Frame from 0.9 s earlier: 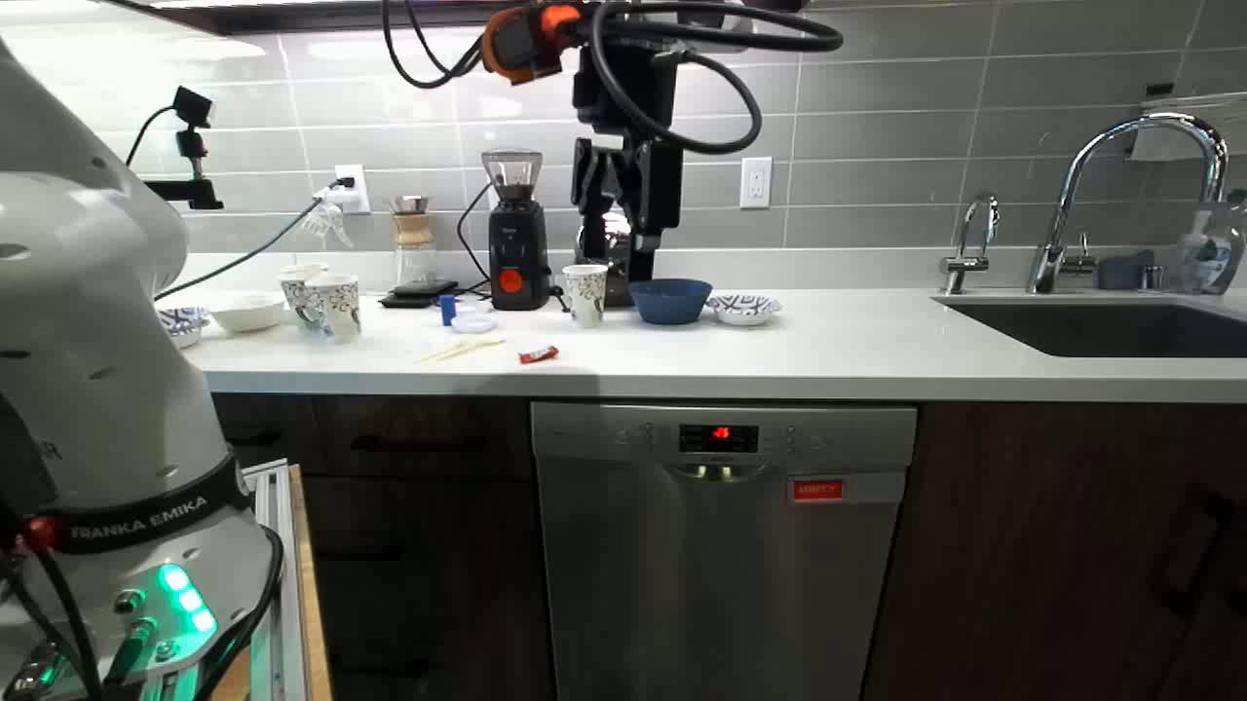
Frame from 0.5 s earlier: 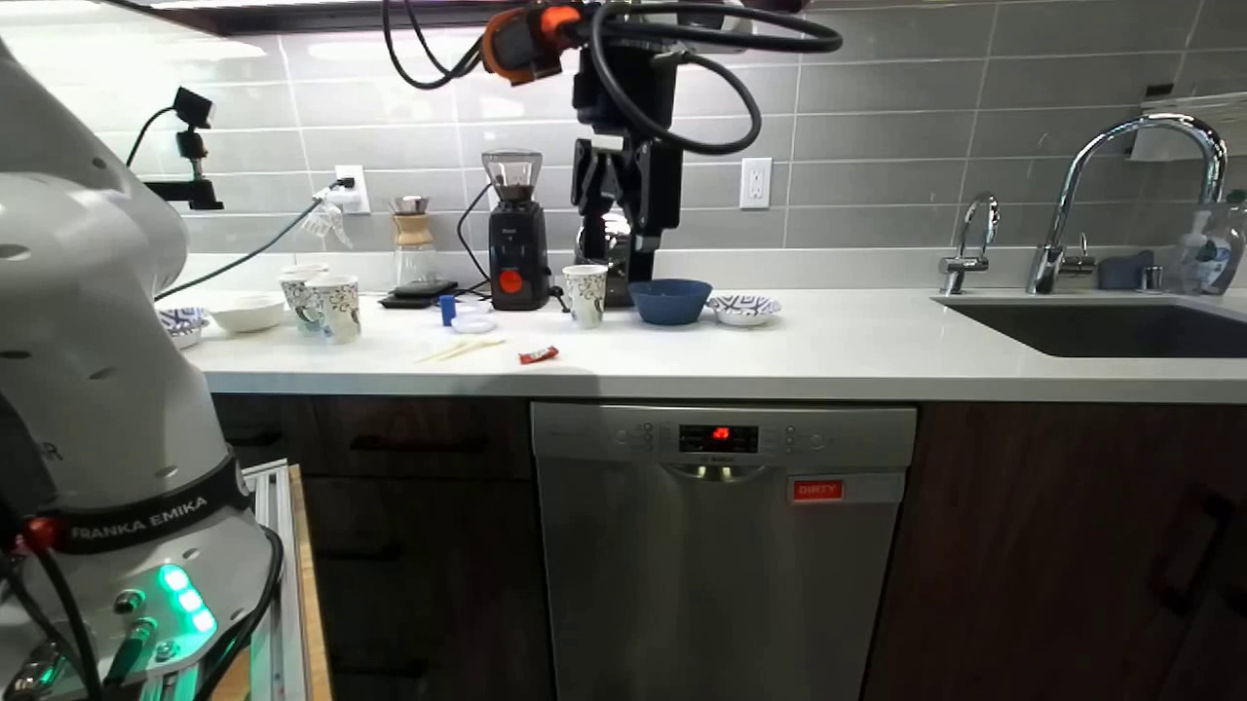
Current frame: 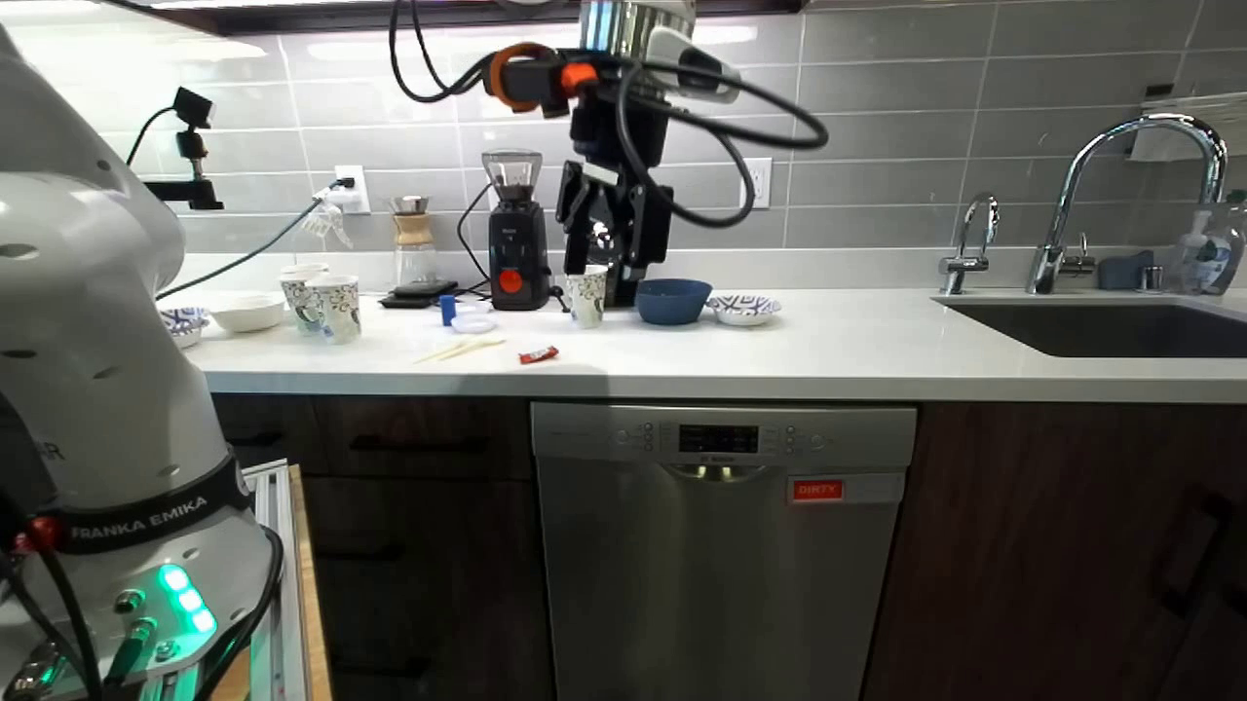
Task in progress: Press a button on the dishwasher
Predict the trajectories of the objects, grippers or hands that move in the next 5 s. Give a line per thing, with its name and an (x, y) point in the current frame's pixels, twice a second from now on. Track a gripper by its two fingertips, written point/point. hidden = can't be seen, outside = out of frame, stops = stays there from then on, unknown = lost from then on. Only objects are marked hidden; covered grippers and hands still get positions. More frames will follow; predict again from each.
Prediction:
gripper: (622, 305)/(578, 278) (582, 386)/(546, 345) (591, 420)/(573, 400) (592, 424)/(588, 418) (594, 436)/(593, 436) (625, 457)/(624, 456) (638, 449)/(638, 448) stops

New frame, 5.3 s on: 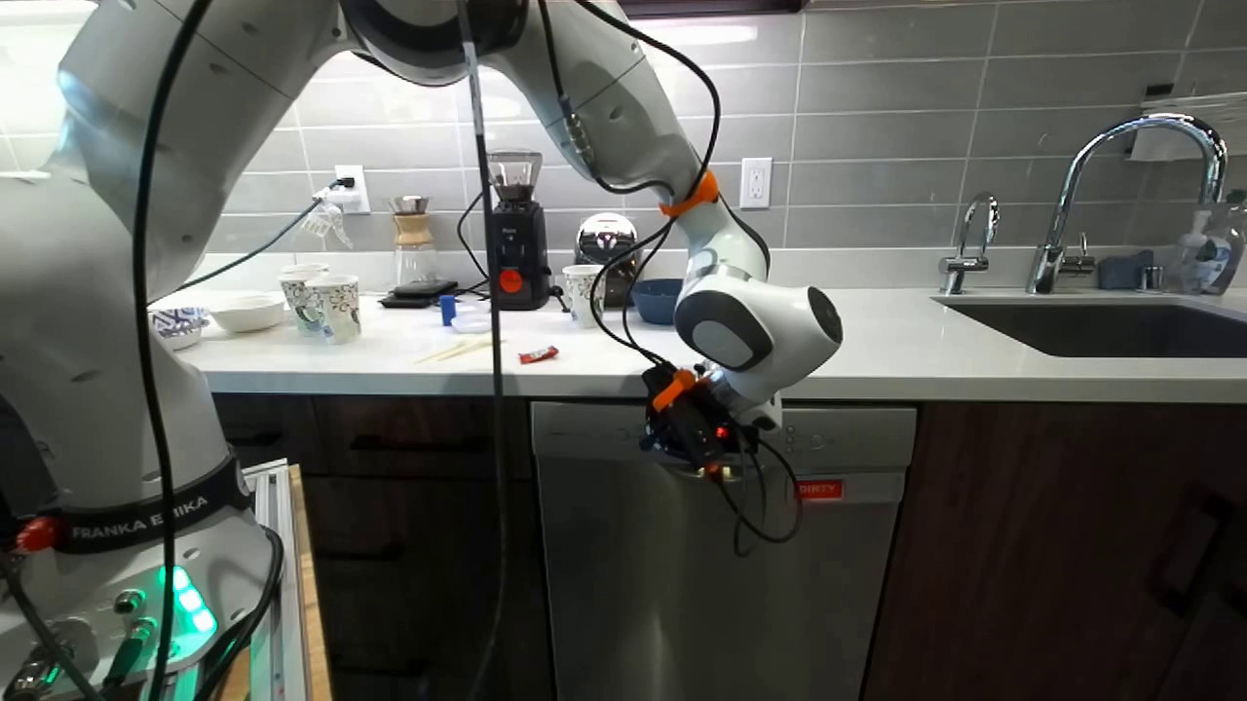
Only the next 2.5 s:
gripper: (644, 449)/(644, 448) (645, 449)/(645, 449) (658, 459)/(657, 458) (641, 412)/(622, 395) (647, 323)/(591, 301) (670, 197)/(594, 201)

